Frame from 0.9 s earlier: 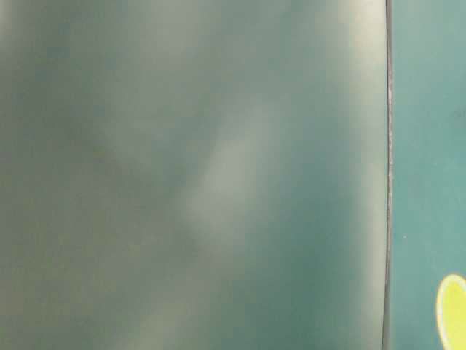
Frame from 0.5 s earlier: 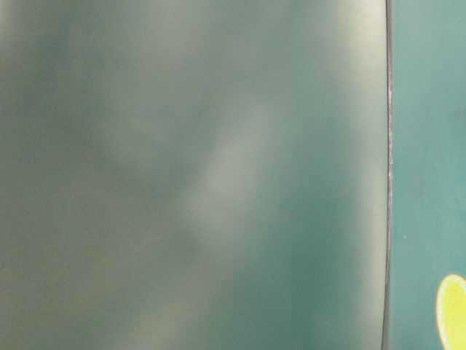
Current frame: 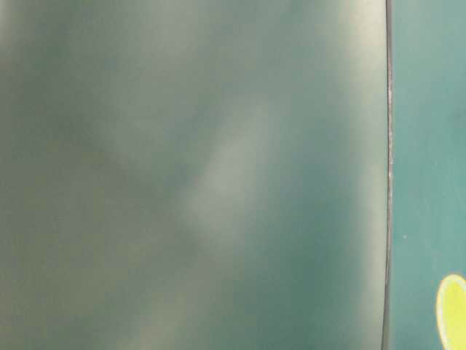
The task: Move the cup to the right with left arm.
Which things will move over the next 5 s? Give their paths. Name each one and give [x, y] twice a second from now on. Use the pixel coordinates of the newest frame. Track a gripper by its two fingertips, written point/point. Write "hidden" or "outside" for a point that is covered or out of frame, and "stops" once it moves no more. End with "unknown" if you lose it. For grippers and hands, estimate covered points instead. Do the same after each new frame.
yellow-orange cup: [457, 316] [457, 316] [457, 316] [457, 316] [456, 307] [456, 294] [443, 251] [427, 201] [412, 146] [402, 69] [400, 4]
black robot gripper: outside outside outside outside [462, 308]/[465, 343] [462, 289]/[465, 325] [446, 244]/[457, 267] [426, 193]/[446, 198] [411, 152]/[438, 144] outside outside

